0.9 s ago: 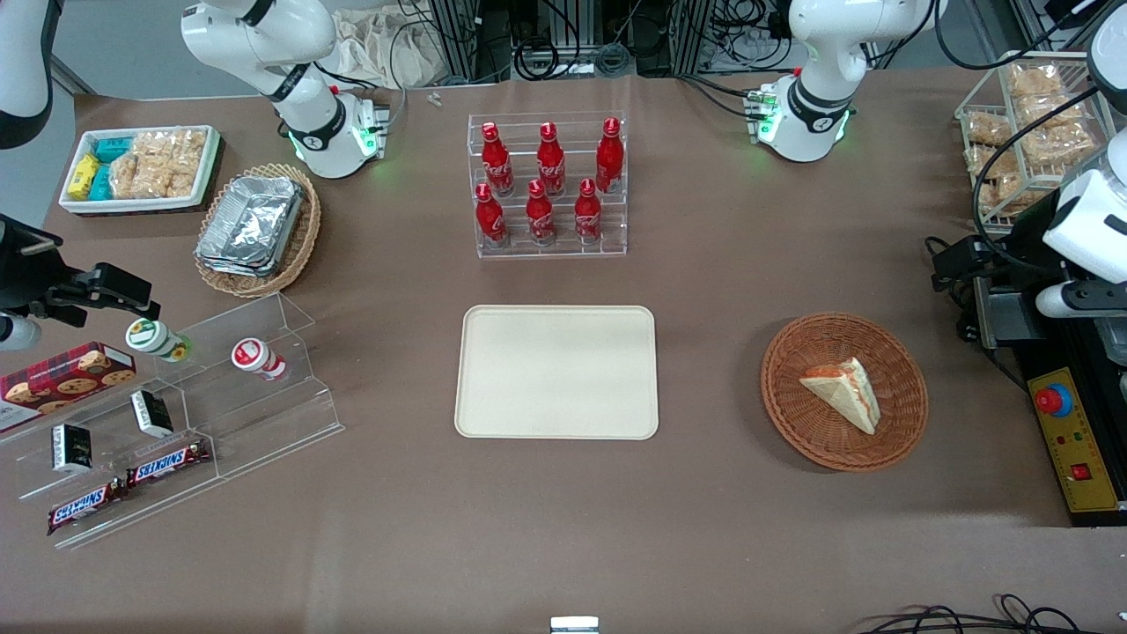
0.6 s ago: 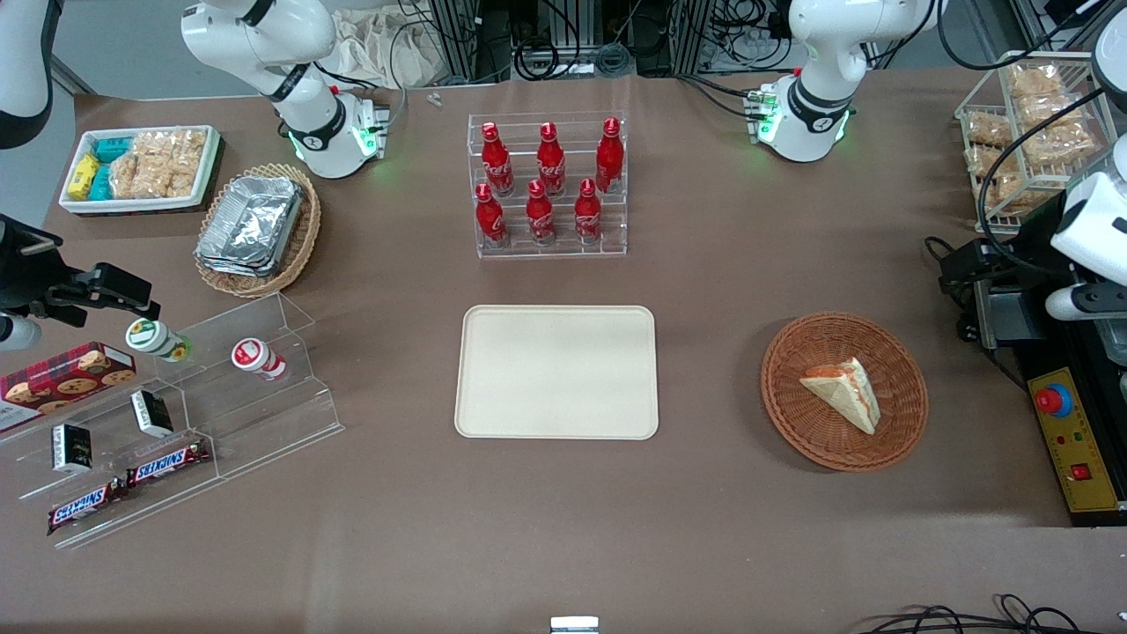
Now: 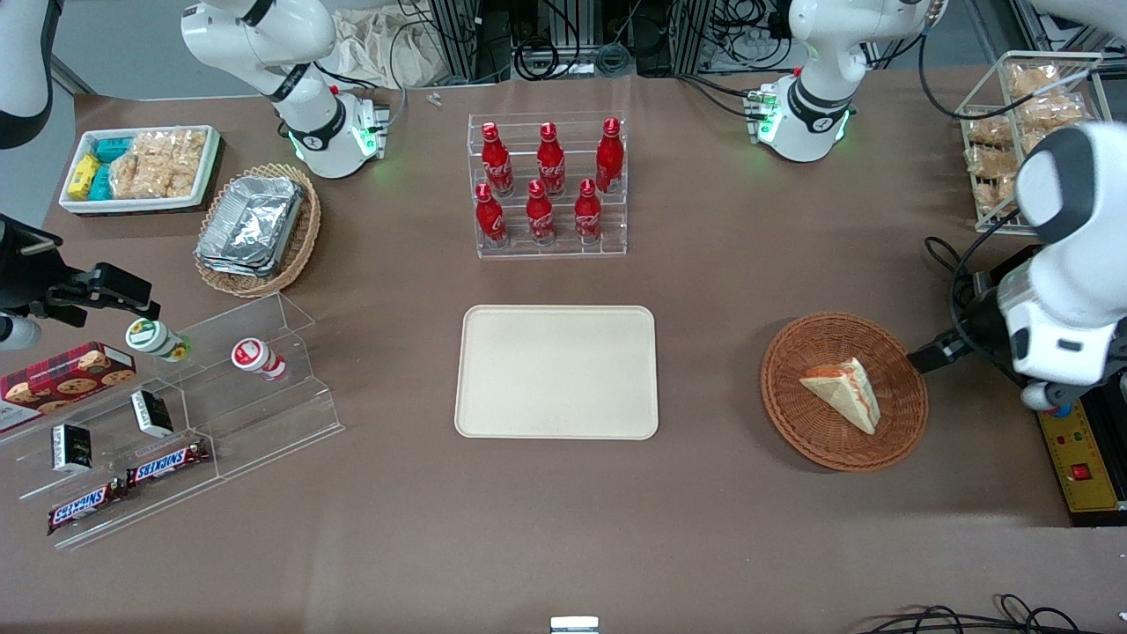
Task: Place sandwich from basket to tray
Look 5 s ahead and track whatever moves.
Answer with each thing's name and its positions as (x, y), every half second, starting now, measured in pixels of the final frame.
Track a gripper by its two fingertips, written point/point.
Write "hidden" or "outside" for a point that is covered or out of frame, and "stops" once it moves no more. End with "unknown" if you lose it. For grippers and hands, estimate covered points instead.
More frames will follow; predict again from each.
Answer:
triangular sandwich: (845, 391) (845, 391) (845, 391) (845, 391) (851, 391) (836, 374) (737, 366) (675, 376) (637, 387) hidden hidden
gripper: (920, 370)/(967, 339) (873, 390)/(909, 357) (854, 408)/(885, 373) (841, 412)/(868, 379) (846, 404)/(858, 390) (848, 371)/(858, 366) (730, 355)/(742, 354) (653, 355)/(664, 357) (632, 380)/(645, 381) (616, 378)/(661, 381) (624, 396)/(676, 398)

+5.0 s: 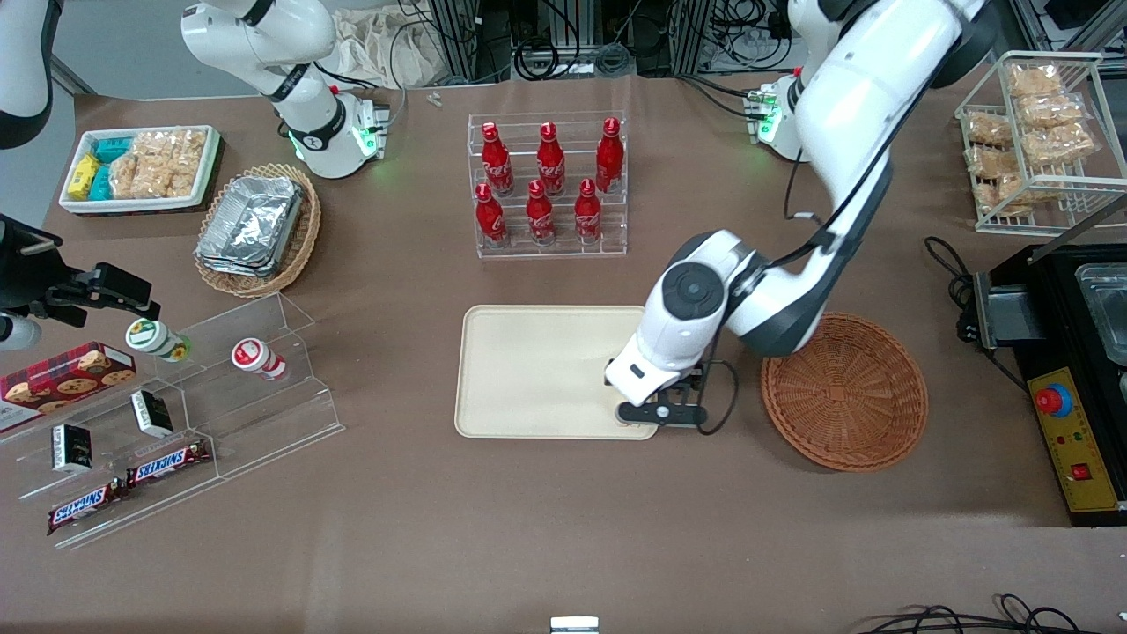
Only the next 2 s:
gripper: (622, 394)/(674, 397) (746, 389)/(807, 380) (877, 338)/(943, 331) (925, 297)/(992, 288) (918, 286)/(984, 277)

